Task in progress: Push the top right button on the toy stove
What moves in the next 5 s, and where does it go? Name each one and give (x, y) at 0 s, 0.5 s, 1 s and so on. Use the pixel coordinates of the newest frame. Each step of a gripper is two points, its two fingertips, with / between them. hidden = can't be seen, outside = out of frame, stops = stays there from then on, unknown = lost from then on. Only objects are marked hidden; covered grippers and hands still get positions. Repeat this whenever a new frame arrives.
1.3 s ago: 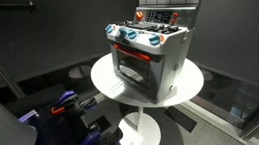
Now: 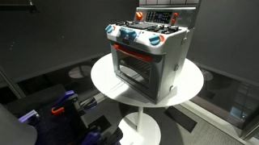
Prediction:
black robot gripper: outside outside outside outside (170, 6)/(190, 5) (170, 8)/(190, 7) (171, 11)/(190, 11) (172, 15)/(191, 15) (173, 16)/(192, 16) (174, 16)/(193, 16) (168, 14)/(188, 14)

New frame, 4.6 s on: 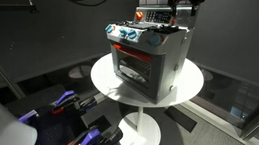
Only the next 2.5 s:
black robot gripper: (174, 16)/(193, 16) (167, 13)/(187, 13) (158, 11)/(180, 11) (152, 12)/(174, 12) (146, 12)/(168, 13) (140, 13)/(161, 14)

